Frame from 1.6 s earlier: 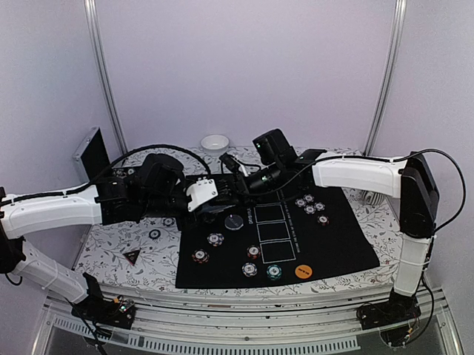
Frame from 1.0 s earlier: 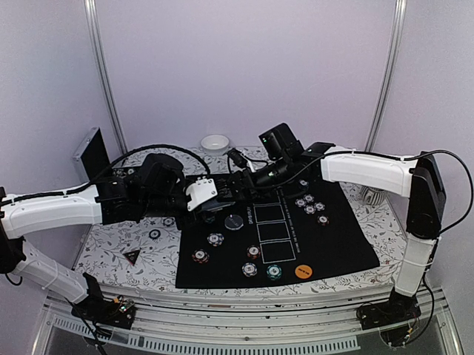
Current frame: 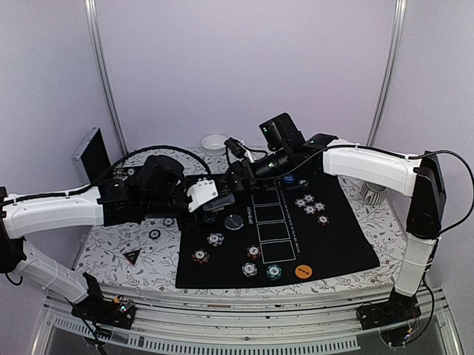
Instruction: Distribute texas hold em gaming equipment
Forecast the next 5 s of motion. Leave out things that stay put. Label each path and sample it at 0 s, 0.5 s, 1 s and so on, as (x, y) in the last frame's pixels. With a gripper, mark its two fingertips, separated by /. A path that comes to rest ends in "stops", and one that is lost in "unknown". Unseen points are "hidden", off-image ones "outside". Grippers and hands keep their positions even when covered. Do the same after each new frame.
deck of blue-backed playing cards: (218, 199) (217, 199) (215, 199) (214, 200) (212, 201) (210, 202) (208, 201) (207, 200) stops
left gripper: (221, 194)/(218, 209) (219, 193)/(217, 208) (216, 192)/(214, 209) (201, 188)/(205, 222) (192, 187)/(201, 226) (197, 185)/(201, 224) (202, 182)/(207, 222) (206, 178)/(214, 220) (207, 176)/(215, 217) (195, 183)/(209, 221) (185, 189)/(205, 222)
right gripper: (216, 191)/(218, 196) (213, 193)/(216, 198) (211, 194)/(213, 199) (211, 193)/(214, 198) (209, 193)/(212, 198) (207, 194)/(210, 199) (205, 193)/(208, 198) (203, 192)/(206, 196) stops

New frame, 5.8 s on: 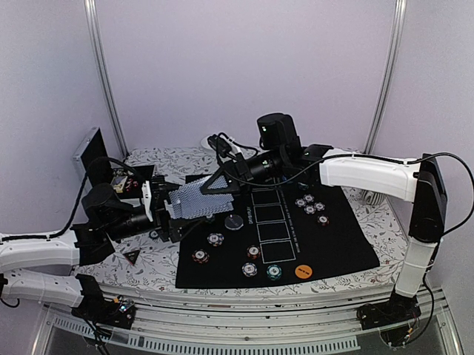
left gripper: (185, 187)/(206, 218) (185, 188)/(207, 215) (184, 189)/(207, 213) (184, 189)/(207, 211) (190, 186)/(209, 210) (202, 182)/(214, 211) (213, 178)/(219, 211) (214, 178)/(218, 213) (212, 178)/(214, 216) (213, 180)/(213, 222) (210, 181)/(210, 226)

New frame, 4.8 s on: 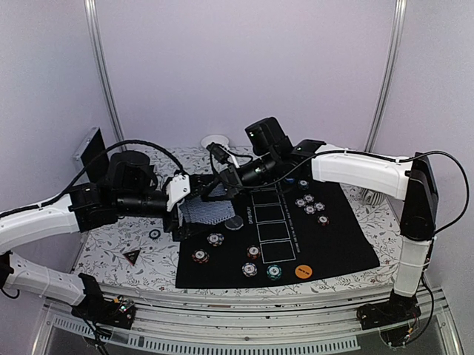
deck of blue-backed playing cards: (207, 204) (206, 205) (207, 206) (207, 208) (205, 207) (203, 206) (205, 204) (206, 199) (207, 194) stops
left gripper: (212, 182)/(211, 225) (209, 181)/(210, 227) (213, 184)/(212, 227) (217, 186)/(216, 228) (214, 185)/(212, 227) (211, 183)/(208, 226) (189, 182)/(198, 222) (184, 188)/(192, 213) (185, 196)/(188, 203) (188, 198)/(189, 202) (190, 197)/(191, 201)
right gripper: (201, 197)/(204, 202) (199, 196)/(202, 201) (199, 197)/(202, 202) (199, 197)/(202, 202) (198, 197)/(201, 201) (197, 196)/(200, 201) (200, 195)/(203, 200) (202, 191)/(205, 195) (203, 184)/(206, 189) stops

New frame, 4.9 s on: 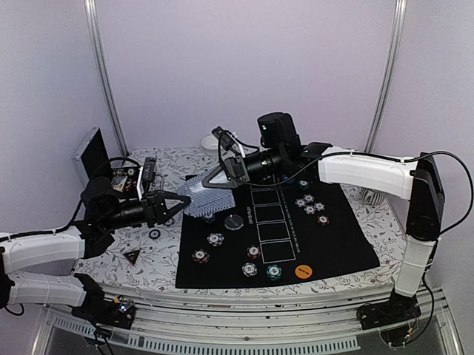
deck of blue-backed playing cards: (207, 194) (204, 193) (202, 194) (204, 194) (205, 192) (203, 193) (200, 194) (193, 192) (185, 189) (175, 191) (168, 187)
blue-backed playing card: hidden hidden hidden hidden hidden hidden hidden hidden (207, 207) (223, 238) (227, 243)
blue-backed playing card: hidden hidden hidden hidden hidden hidden hidden hidden (201, 194) (200, 196) (208, 225)
left gripper: (190, 197)/(190, 201) (191, 196)/(192, 200) (186, 197)/(187, 200) (189, 195)/(190, 199) (189, 194)/(191, 198) (187, 195)/(189, 199) (185, 198)/(186, 202) (181, 196)/(183, 199) (175, 195)/(177, 198) (166, 195)/(167, 198) (159, 192)/(160, 195)
right gripper: (202, 183)/(205, 188) (200, 182)/(203, 186) (197, 184)/(200, 188) (199, 183)/(202, 188) (199, 180)/(202, 185) (196, 180)/(199, 185) (194, 185)/(197, 189) (196, 189)/(199, 192) (198, 193)/(201, 196) (206, 199)/(208, 201) (231, 203)/(234, 205)

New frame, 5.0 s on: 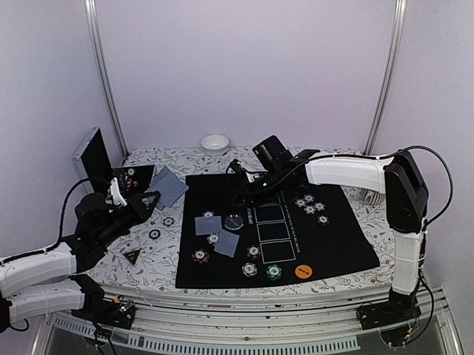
deck of blue-backed playing cards: (167, 187) (168, 195) (171, 216) (173, 220) (173, 216) (165, 206) (161, 199) (162, 197) (165, 196) (173, 191) (185, 190)
blue-backed playing card: (208, 226) (209, 226) (209, 226) (209, 226) (205, 227) (202, 217) (247, 180) (309, 170) (319, 174) (317, 180) (317, 181)
left gripper: (159, 192)/(160, 195) (160, 199)/(161, 202) (162, 219)/(164, 222) (166, 223)/(167, 226) (165, 219)/(166, 222) (157, 210)/(158, 213) (153, 204)/(154, 207) (154, 201)/(156, 204) (156, 200)/(158, 203) (163, 196)/(165, 199) (173, 196)/(175, 200)
right gripper: (232, 203)/(235, 205) (227, 205)/(230, 208) (219, 214)/(223, 217) (214, 217)/(218, 221) (215, 219)/(217, 221) (211, 209)/(213, 211) (257, 174)/(258, 176) (317, 166)/(319, 169) (328, 171)/(330, 173) (293, 176)/(299, 182) (226, 188)/(230, 193)

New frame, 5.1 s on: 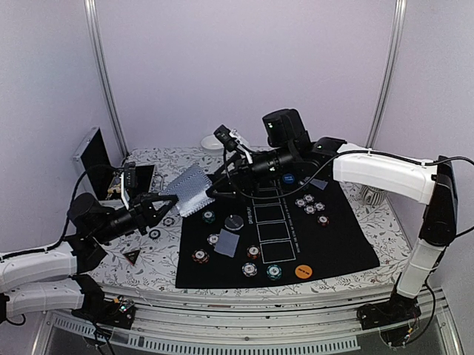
deck of blue-backed playing cards: (188, 190) (192, 195) (191, 195) (190, 195) (191, 196) (193, 198) (195, 197) (198, 196) (202, 193) (200, 192) (199, 191)
left gripper: (176, 196)/(179, 200) (181, 200)/(183, 204) (187, 207)/(189, 211) (190, 207)/(191, 211) (192, 208)/(193, 211) (192, 210)/(194, 214) (182, 194)/(191, 216) (197, 176)/(211, 215) (205, 180)/(217, 220) (187, 179)/(201, 218) (177, 180)/(187, 220)

